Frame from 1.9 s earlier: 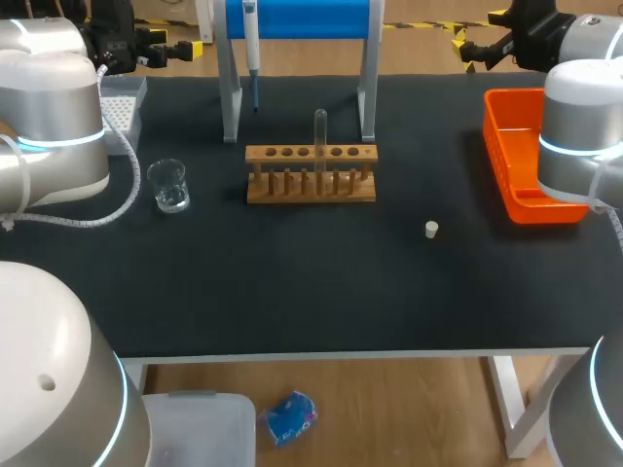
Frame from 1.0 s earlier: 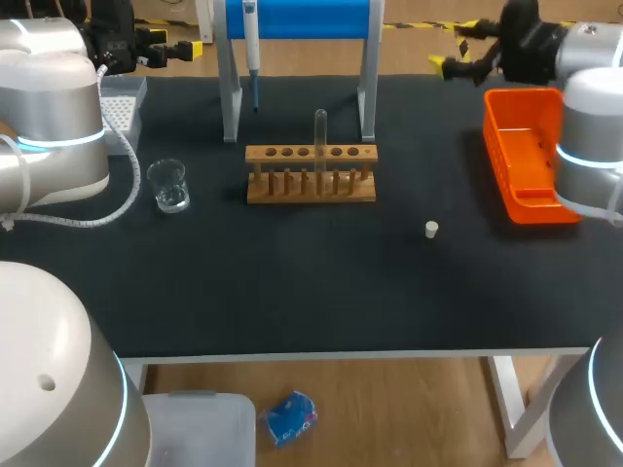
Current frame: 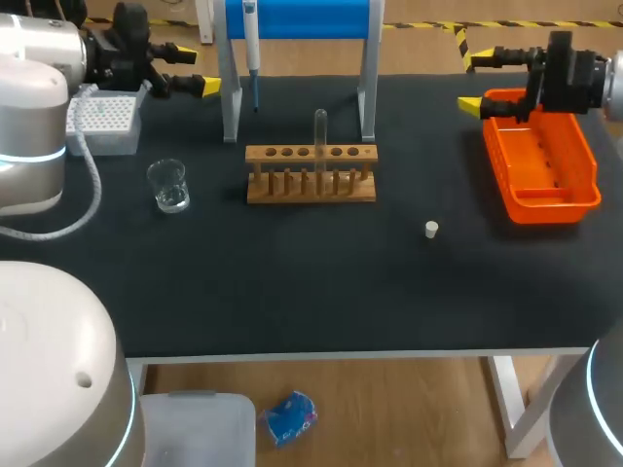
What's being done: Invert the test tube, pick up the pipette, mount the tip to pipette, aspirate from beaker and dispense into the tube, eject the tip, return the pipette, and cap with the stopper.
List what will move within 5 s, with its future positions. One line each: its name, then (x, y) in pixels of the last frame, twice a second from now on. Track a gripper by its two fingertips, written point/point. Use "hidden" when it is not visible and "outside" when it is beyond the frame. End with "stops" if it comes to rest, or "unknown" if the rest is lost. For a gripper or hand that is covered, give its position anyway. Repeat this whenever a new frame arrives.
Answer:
robot's left gripper: (198, 57)/(218, 81) (217, 73)/(231, 103) (221, 88)/(235, 120) stops
robot's right gripper: (455, 100)/(466, 63) (455, 100)/(466, 63) (440, 109)/(443, 68) (399, 137)/(395, 98) (343, 131)/(339, 97) (308, 129)/(304, 97) (310, 142)/(306, 112) (307, 136)/(306, 124) (306, 133)/(305, 126) (306, 126)/(306, 120) (306, 125)/(306, 118)

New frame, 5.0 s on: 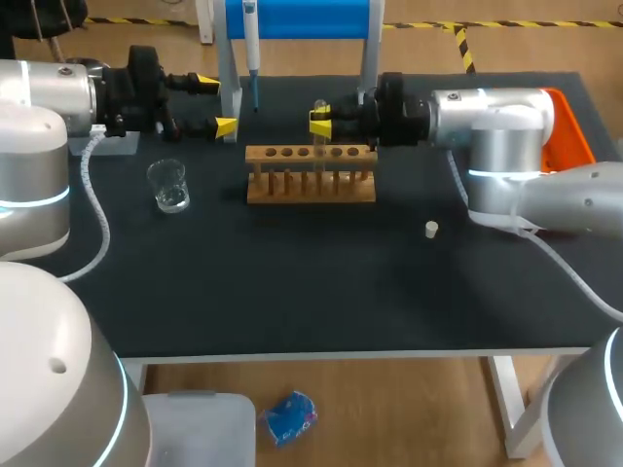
clear glass test tube: (319, 142) (321, 132) (321, 128) (322, 125) (324, 121) (343, 110) (351, 105) stops
robot's right gripper: (306, 125)/(306, 118) (309, 113)/(308, 106) (309, 108)/(308, 100) (307, 102)/(307, 95) (309, 93)/(309, 86) (327, 83)/(327, 78) (332, 67)/(332, 68) (334, 64)/(333, 71) (330, 75)/(329, 85) stops

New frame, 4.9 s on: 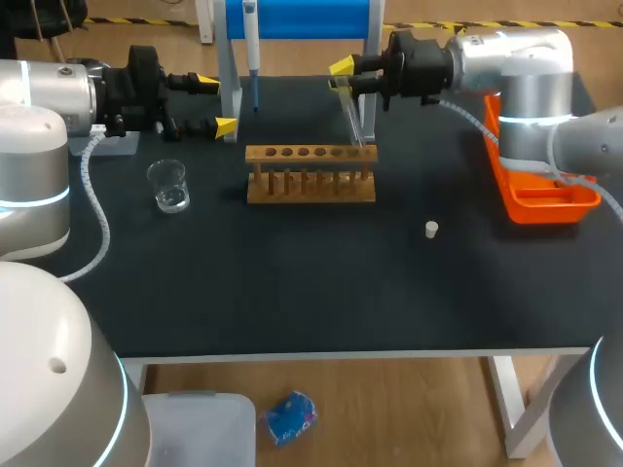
robot's left gripper: (220, 88)/(235, 120) (236, 67)/(250, 112) (238, 70)/(252, 125) (254, 70)/(266, 124) (283, 85)/(282, 132) (300, 91)/(302, 136) (318, 102)/(317, 146) (356, 103)/(353, 146) (368, 101)/(363, 144) (369, 112)/(366, 132) (370, 118)/(369, 127)

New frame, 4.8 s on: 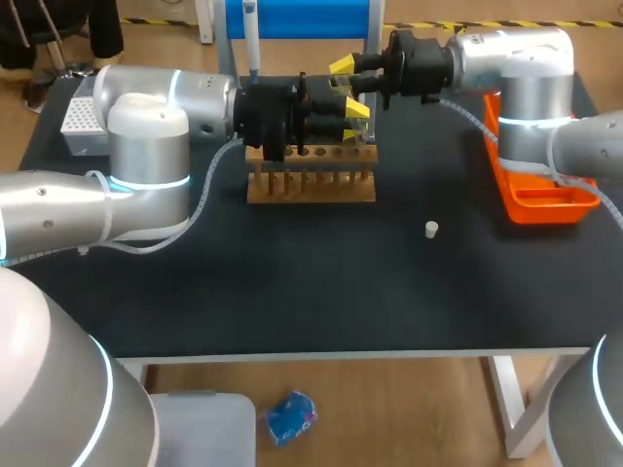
clear glass test tube: (350, 107) (350, 104) (350, 102) (349, 101) (349, 101) (349, 101) (349, 101) (349, 101) (348, 98) (347, 94) (346, 90)
robot's left gripper: (370, 118)/(368, 128) (370, 117)/(369, 127) (370, 117)/(369, 127) (370, 117)/(369, 127) (370, 117)/(369, 127) (370, 117)/(369, 126) (370, 117)/(369, 126) (370, 117)/(369, 126) (370, 117)/(369, 126) (367, 96)/(366, 108) (360, 82)/(360, 95)
robot's right gripper: (327, 72)/(326, 82) (327, 63)/(326, 92) (333, 52)/(329, 91) (355, 62)/(352, 82) (353, 86)/(356, 89) (374, 114)/(375, 94) (376, 134)/(375, 105) (373, 132)/(373, 103) (383, 142)/(381, 110) stops

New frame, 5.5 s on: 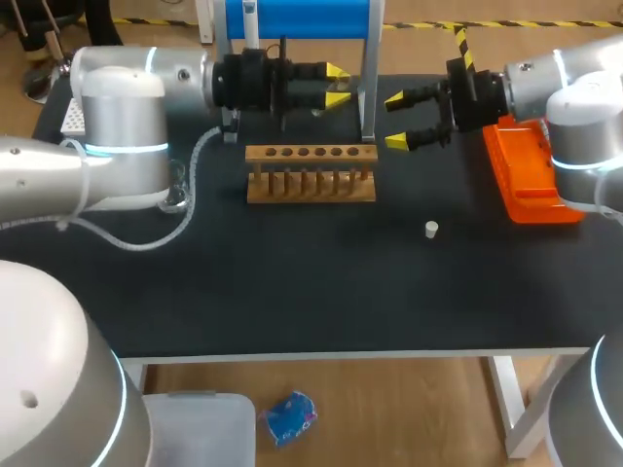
clear glass test tube: (333, 92) (343, 104) (337, 102) (338, 104) (340, 105) (344, 104) (342, 101) (336, 95) (333, 96) (330, 100) (328, 107)
robot's left gripper: (351, 80)/(351, 92) (357, 84)/(358, 96) (355, 78)/(356, 88) (357, 78)/(359, 88) (358, 73)/(360, 82) (362, 73)/(364, 81) (362, 71)/(364, 79) (352, 64)/(354, 72) (347, 64)/(349, 72) (345, 70)/(347, 78) (340, 77)/(343, 84)

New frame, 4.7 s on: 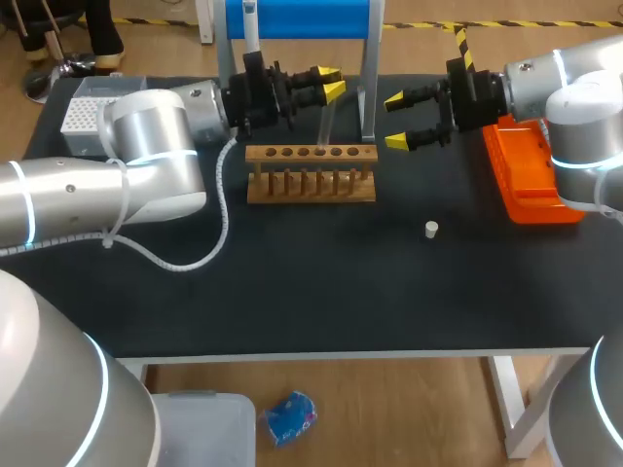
clear glass test tube: (329, 104) (327, 109) (326, 110) (324, 114) (323, 119) (323, 123) (321, 127) (322, 131) (321, 134) (321, 138) (320, 141)
robot's left gripper: (342, 74)/(345, 82) (340, 80)/(343, 88) (340, 83)/(342, 91) (335, 90)/(337, 98) (335, 96)/(337, 104) (334, 95)/(336, 102) (332, 102)/(334, 109) (334, 103)/(336, 111) (332, 107)/(334, 115) (332, 113)/(334, 120) (328, 105)/(335, 127)

